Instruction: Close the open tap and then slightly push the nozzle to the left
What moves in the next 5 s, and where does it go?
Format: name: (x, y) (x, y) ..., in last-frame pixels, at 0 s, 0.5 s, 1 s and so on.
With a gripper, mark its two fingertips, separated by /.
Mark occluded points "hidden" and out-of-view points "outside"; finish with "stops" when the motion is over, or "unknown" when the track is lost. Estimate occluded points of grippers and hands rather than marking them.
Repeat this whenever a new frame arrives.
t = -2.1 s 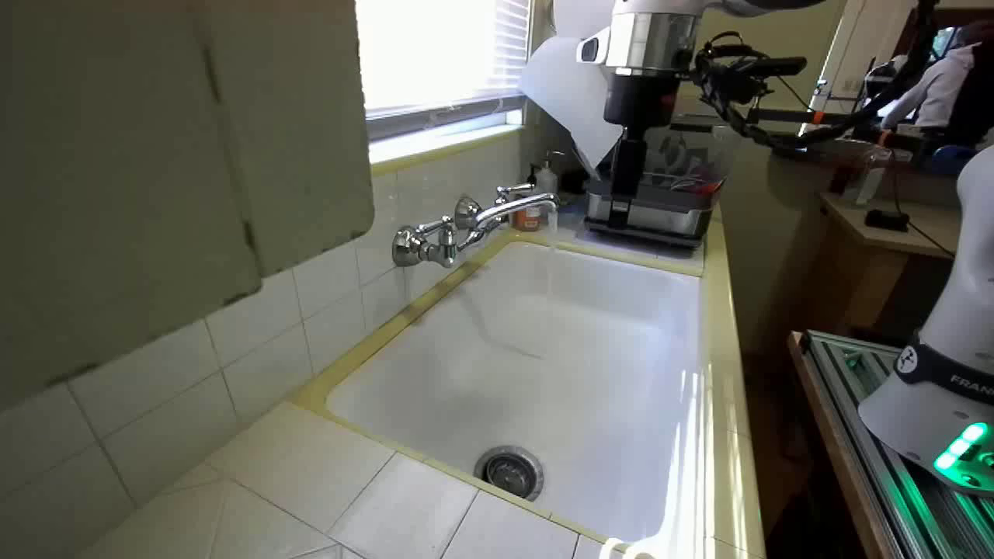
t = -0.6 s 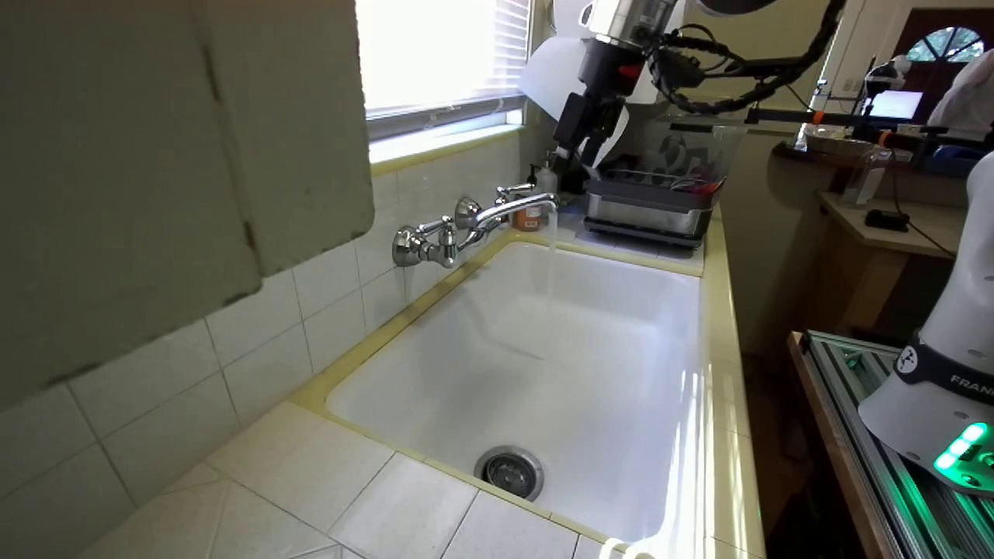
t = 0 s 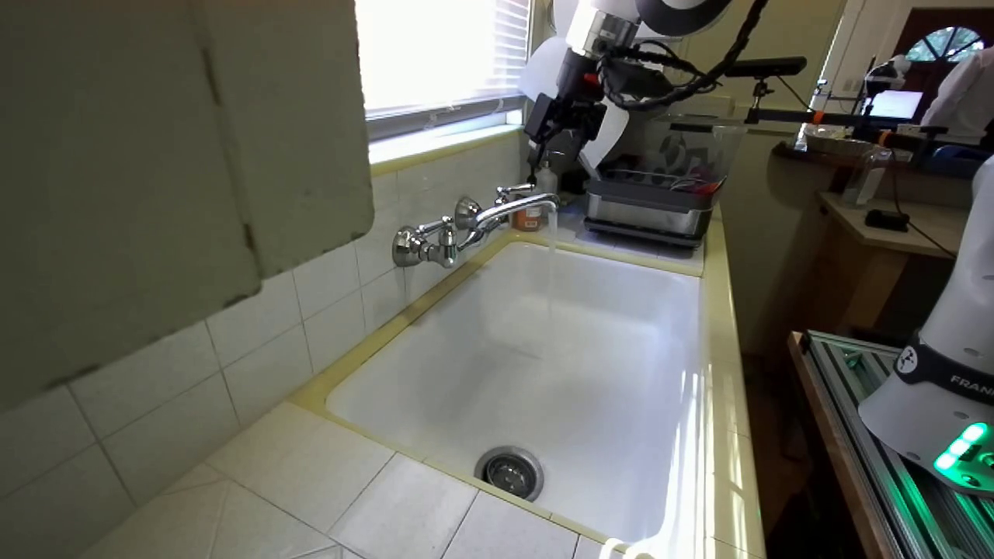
gripper: (567, 163)/(534, 165) (561, 168)/(526, 170) (562, 173)/(527, 176) (566, 177)/(532, 180) (568, 185)/(534, 189) (561, 192)/(527, 197) (555, 194)/(522, 200) (552, 193)/(519, 198) (550, 191)/(518, 198) (551, 185)/(521, 192) (545, 174)/(514, 178)

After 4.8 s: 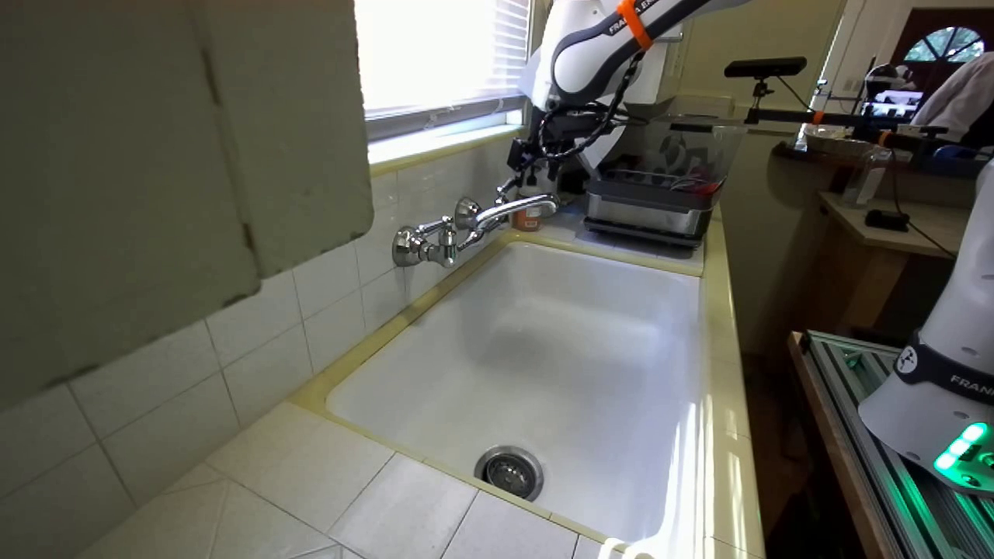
gripper: (550, 179)/(520, 186) (537, 167)/(506, 170) (544, 160)/(513, 165) (559, 155)/(532, 163) (562, 186)/(552, 196) (556, 196)/(555, 209) (547, 199)/(549, 212) (548, 201)/(550, 213) (546, 211)/(543, 222) (542, 218)/(534, 230) (538, 219)/(527, 230)

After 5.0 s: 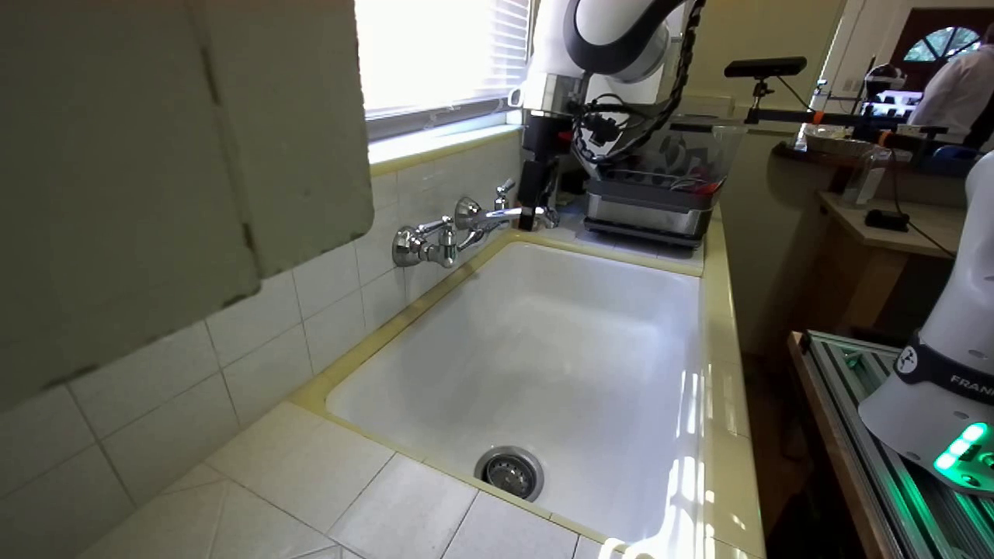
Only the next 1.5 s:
gripper: (538, 219)/(527, 230) (537, 219)/(524, 230) (537, 206)/(521, 222) (549, 190)/(529, 205)

